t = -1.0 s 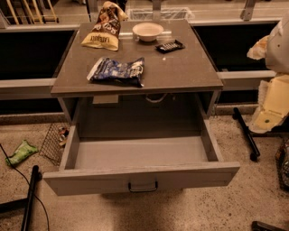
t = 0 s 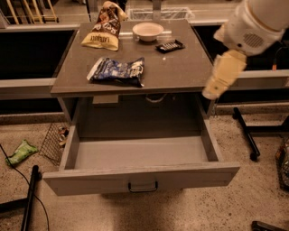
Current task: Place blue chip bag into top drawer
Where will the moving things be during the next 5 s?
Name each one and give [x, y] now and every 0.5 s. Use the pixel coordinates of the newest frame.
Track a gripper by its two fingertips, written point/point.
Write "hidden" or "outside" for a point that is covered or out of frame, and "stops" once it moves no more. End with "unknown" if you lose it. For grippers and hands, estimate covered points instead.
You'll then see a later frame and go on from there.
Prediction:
blue chip bag: [116, 72] [116, 72] [116, 72] [116, 72] [116, 72] [116, 72] [116, 72] [116, 72] [115, 74] [122, 72] [128, 79]
robot gripper with yellow fingers: [208, 96]/[216, 37] [177, 82]/[188, 33] [159, 81]/[171, 36] [140, 83]/[152, 41] [126, 83]/[139, 43] [117, 85]/[129, 47] [110, 87]/[121, 53] [108, 87]/[116, 60] [111, 81]/[113, 71] [118, 75]/[120, 66] [123, 79]/[126, 70]

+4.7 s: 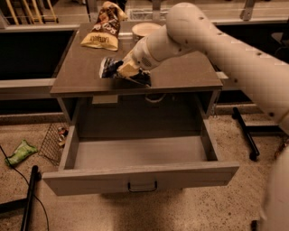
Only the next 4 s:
blue chip bag: [125, 71] [130, 82] [127, 92] [121, 105] [120, 126] [117, 132] [115, 138] [113, 143] [112, 146]
robot gripper with yellow fingers: [120, 73]/[123, 64] [124, 83]/[127, 73] [120, 92]/[124, 82] [115, 106]/[118, 96] [114, 126]/[117, 117] [112, 133]/[115, 124] [111, 139]/[113, 130] [110, 145]/[114, 131] [112, 152]/[121, 121]

